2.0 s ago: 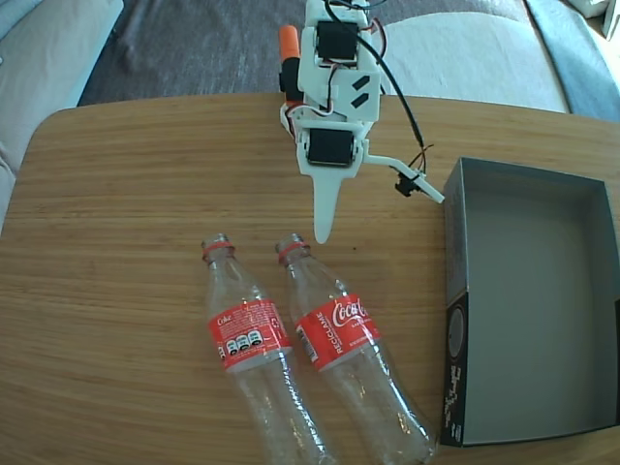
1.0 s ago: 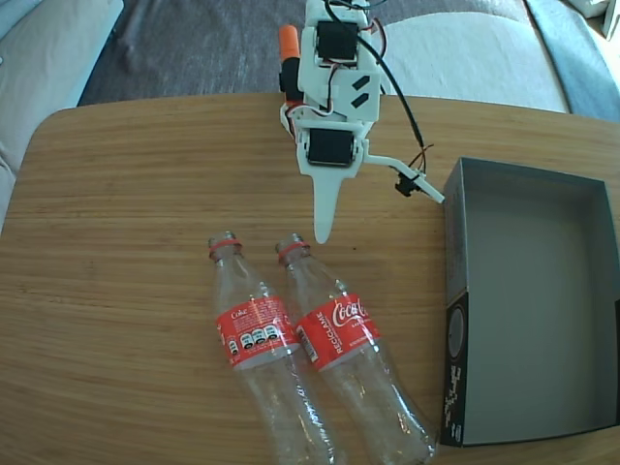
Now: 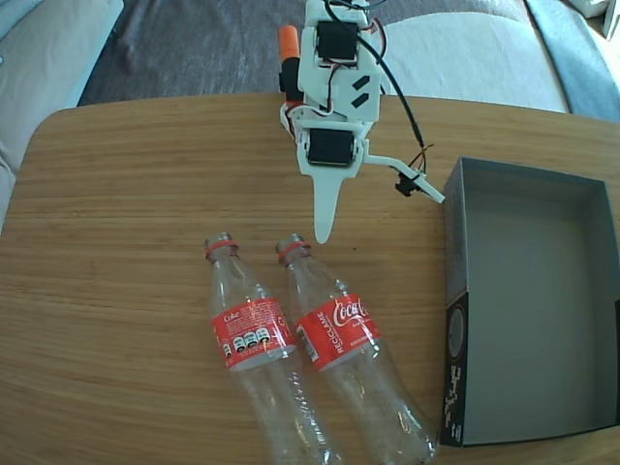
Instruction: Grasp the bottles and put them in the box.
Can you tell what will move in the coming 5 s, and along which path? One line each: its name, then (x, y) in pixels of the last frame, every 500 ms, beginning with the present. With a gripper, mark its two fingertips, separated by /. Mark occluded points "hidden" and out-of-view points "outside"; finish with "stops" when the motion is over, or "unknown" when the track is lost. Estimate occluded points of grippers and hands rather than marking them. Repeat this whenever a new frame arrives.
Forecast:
gripper: (324, 240)/(324, 240) (326, 224)/(326, 224) (328, 216)/(328, 216) (334, 216)/(343, 229) (331, 222)/(352, 235) (328, 227)/(355, 232) (327, 232)/(353, 228) (317, 232)/(341, 228) (300, 249)/(324, 243) (301, 250)/(331, 240) (302, 249)/(362, 229)

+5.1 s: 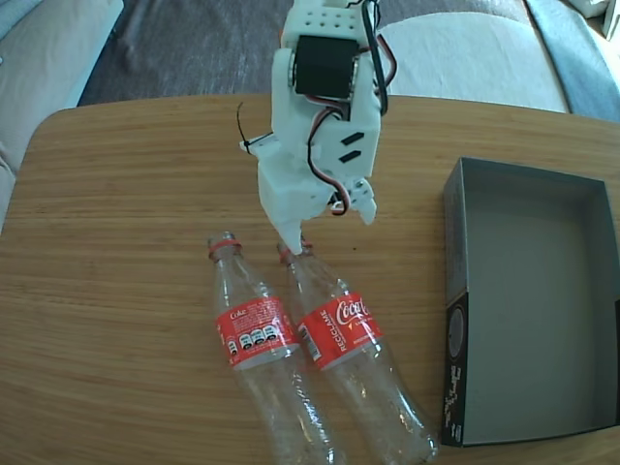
clear Coca-Cola bottle with large logo: (356, 357) (356, 357) (356, 357) (356, 357) (356, 357) (356, 357) (356, 357) (353, 358) (345, 364) stops
clear Coca-Cola bottle with nutrition label: (271, 357) (261, 360) (260, 360) (269, 359) (265, 359) (265, 359) (268, 359) (254, 360) (222, 360) (212, 360) (223, 360)
gripper: (302, 252)/(361, 232) (293, 260)/(352, 242) (284, 260)/(342, 245) (284, 273)/(341, 258) (284, 281)/(339, 266) (286, 279)/(340, 264) (285, 280)/(322, 270) (285, 280)/(319, 271) (285, 280)/(307, 274) (286, 280)/(308, 274) (290, 275)/(312, 269)

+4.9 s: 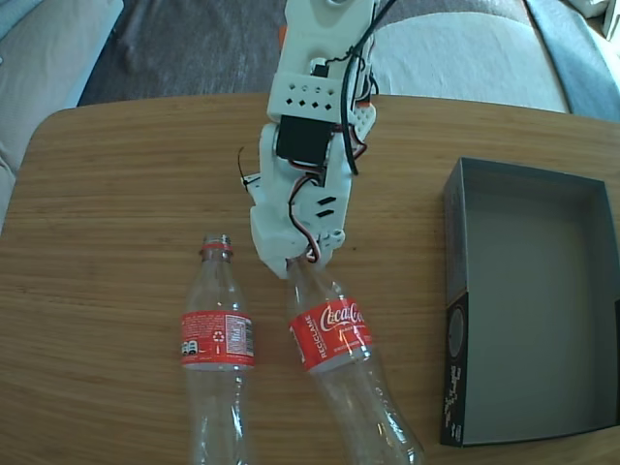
clear Coca-Cola bottle with large logo: (347, 365) (352, 366) (343, 369) (350, 371) (357, 372) (413, 353) (494, 331) (557, 305) (564, 309) (559, 310) (555, 306)
clear Coca-Cola bottle with nutrition label: (217, 360) (252, 359) stops
gripper: (288, 279)/(310, 273) (292, 280)/(314, 273) (291, 278)/(314, 272) (289, 279)/(315, 274) (322, 292)/(350, 289) (374, 257)/(404, 256) (460, 219)/(489, 219) (513, 173)/(539, 171) (531, 190)/(554, 188) (523, 199)/(544, 199) (518, 193)/(539, 194)

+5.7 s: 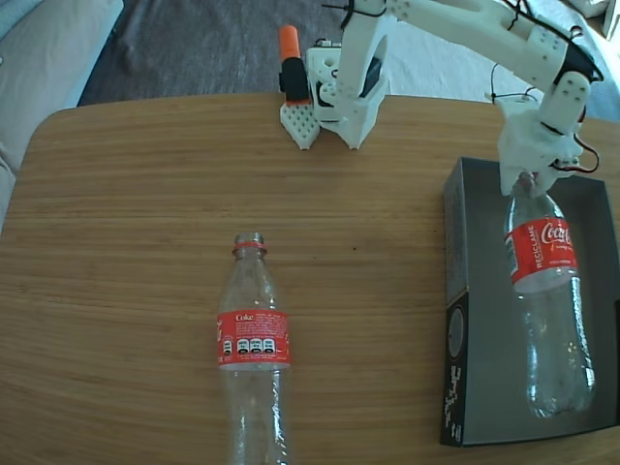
clear Coca-Cola bottle with large logo: (549, 300) (533, 316) (518, 320) stops
gripper: (510, 194)/(528, 194) (501, 207)/(520, 208) (500, 210)/(519, 212) (495, 211)/(542, 218) (477, 201)/(532, 216) (424, 208)/(490, 221) (336, 220)/(408, 221) (285, 237)/(355, 234) (252, 233)/(321, 233) (231, 243)/(298, 243) (233, 242)/(296, 243)

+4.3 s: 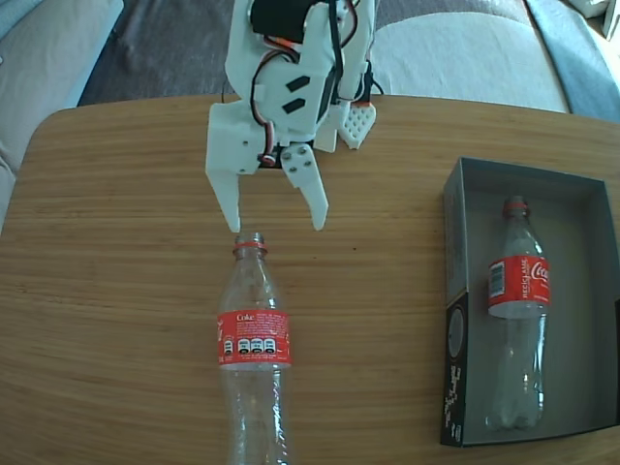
clear Coca-Cola bottle with nutrition label: (254, 359) (254, 359) (254, 359) (254, 359) (254, 359) (254, 359) (256, 359) (257, 359) (257, 359) (258, 360) (268, 362)
gripper: (240, 235)/(307, 237) (229, 245)/(294, 246) (230, 250)/(292, 252) (227, 247)/(287, 250) (231, 249)/(289, 252) (230, 269)/(287, 271) (232, 278)/(288, 278) (234, 276)/(289, 276) (234, 275)/(262, 275) stops

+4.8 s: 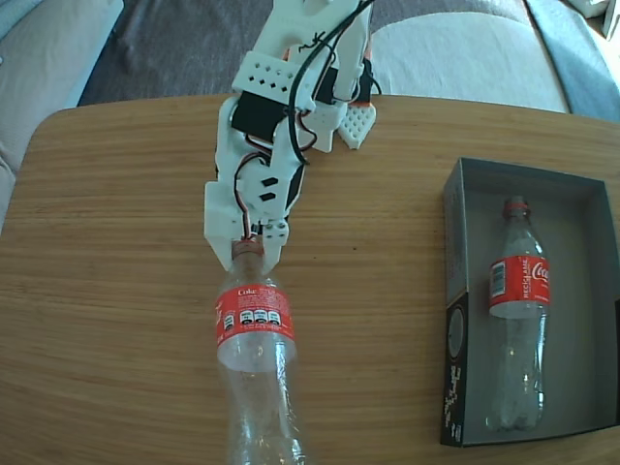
clear Coca-Cola bottle with nutrition label: (259, 360) (279, 365) (354, 357) (480, 337) (562, 309) (605, 284) (614, 288) (618, 284) (618, 278) (608, 282) (590, 291)
gripper: (235, 275)/(255, 275) (255, 276)/(277, 277) (334, 269)/(360, 270) (450, 226)/(476, 227) (520, 176)/(542, 173) (564, 176)/(583, 172) (594, 188)/(611, 185) (594, 184)/(611, 183) (593, 176)/(609, 175) (598, 180)/(616, 179) (597, 192)/outside

